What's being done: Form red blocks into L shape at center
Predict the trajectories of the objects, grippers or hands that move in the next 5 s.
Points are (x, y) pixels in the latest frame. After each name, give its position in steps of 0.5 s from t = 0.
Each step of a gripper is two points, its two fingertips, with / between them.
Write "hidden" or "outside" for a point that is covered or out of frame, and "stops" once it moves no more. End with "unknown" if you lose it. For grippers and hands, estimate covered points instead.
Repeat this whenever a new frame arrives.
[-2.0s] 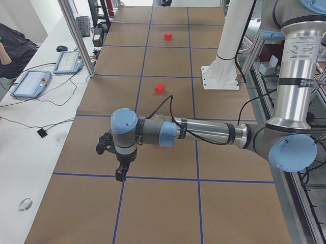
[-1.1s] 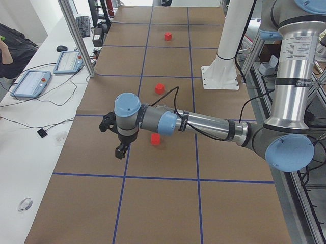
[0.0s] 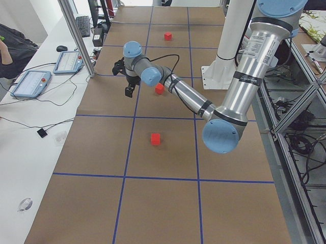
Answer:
red block: (159, 88) (159, 88) (159, 88) (159, 88) (159, 88) (159, 87) (159, 84) (157, 80) (151, 72) (146, 73) (144, 74)
robot's left gripper: (135, 91)/(140, 80) (152, 83)/(155, 74) (156, 86)/(160, 77) (156, 89)/(160, 81) (157, 91)/(161, 83) (159, 91)/(163, 84) (160, 91)/(162, 85) (158, 83)/(159, 78) (151, 74)/(152, 69) (146, 76)/(147, 71) (145, 75)/(145, 71)

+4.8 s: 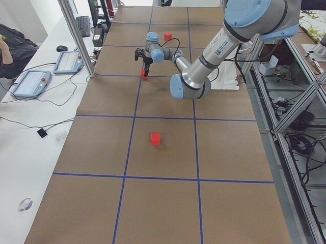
robot's left gripper: (145, 76)/(146, 72) (145, 75)/(145, 70) (144, 75)/(145, 69) (138, 69)/(139, 61) (131, 68)/(131, 59) (125, 78)/(126, 68) (125, 86)/(127, 75) (125, 87)/(127, 77) (126, 88)/(127, 78) stops
robot's right gripper: (163, 6)/(164, 3) (163, 6)/(164, 3) (163, 6)/(164, 2) (161, 8)/(161, 5) (160, 15)/(158, 11) (165, 26)/(160, 23) (169, 32)/(163, 29) (171, 34)/(165, 31) (172, 36)/(167, 33) stops

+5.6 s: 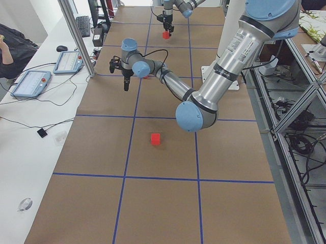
red block: (166, 35) (163, 43) (161, 51) (159, 59) (158, 67) (157, 69) (155, 69) (154, 69) (152, 69) stops
robot's left gripper: (126, 90)/(128, 80) (126, 94)/(128, 84) (119, 100)/(122, 89) (117, 103)/(121, 92) (117, 104)/(120, 93) stops
robot's right gripper: (170, 36)/(167, 34) (164, 42)/(163, 40) (165, 54)/(165, 51) (164, 67)/(164, 63) (161, 71)/(162, 67) (160, 72)/(160, 68) (158, 73)/(158, 69) (156, 74)/(157, 70) (154, 73)/(155, 69) stops

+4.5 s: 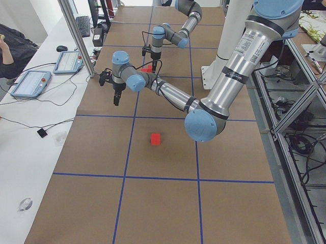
robot's left gripper: (117, 105)/(120, 94) (116, 105)/(119, 94) (116, 106)/(119, 95) (115, 106)/(118, 95) (115, 106)/(118, 95) (115, 106)/(118, 95) (115, 106)/(118, 95) (119, 109)/(122, 97) (135, 126)/(136, 114) (145, 141)/(145, 128) (151, 141)/(151, 128)
robot's right gripper: (153, 73)/(154, 69) (153, 73)/(154, 69) (153, 73)/(153, 69) (152, 74)/(153, 70) (152, 74)/(153, 70) (152, 74)/(153, 70) (151, 74)/(152, 67) (145, 67)/(147, 61) (140, 56)/(143, 51) (139, 51)/(141, 45) (140, 51)/(141, 45)

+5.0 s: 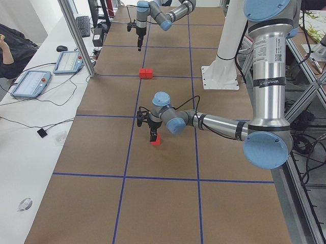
red block: (155, 139) (155, 139) (155, 138) (153, 130) (148, 119) (137, 103) (126, 86) (127, 81) (132, 79) (135, 77) (136, 78)
robot's left gripper: (151, 141)/(151, 128) (152, 143)/(152, 131) (151, 143)/(151, 133) (152, 140)/(152, 133) (143, 120)/(141, 113) (131, 94)/(127, 90) (125, 88)/(120, 85) (131, 87)/(125, 85) (138, 83)/(131, 82) stops
robot's right gripper: (140, 51)/(141, 45) (140, 51)/(141, 45) (140, 51)/(141, 45) (140, 50)/(141, 45) (139, 48)/(140, 43) (137, 42)/(138, 36) (138, 39)/(139, 33) (141, 36)/(141, 32) stops

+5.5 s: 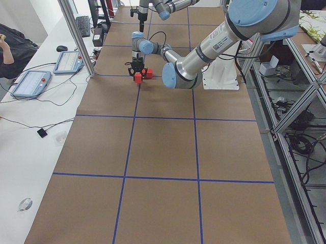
robot's left gripper: (142, 81)/(135, 81) (145, 81)/(138, 81) (146, 81)/(139, 81) (146, 80)/(139, 80) (147, 80)/(140, 80) (147, 80)/(141, 80) (147, 80)/(141, 80) (148, 79)/(140, 79) (150, 78)/(138, 78) stops

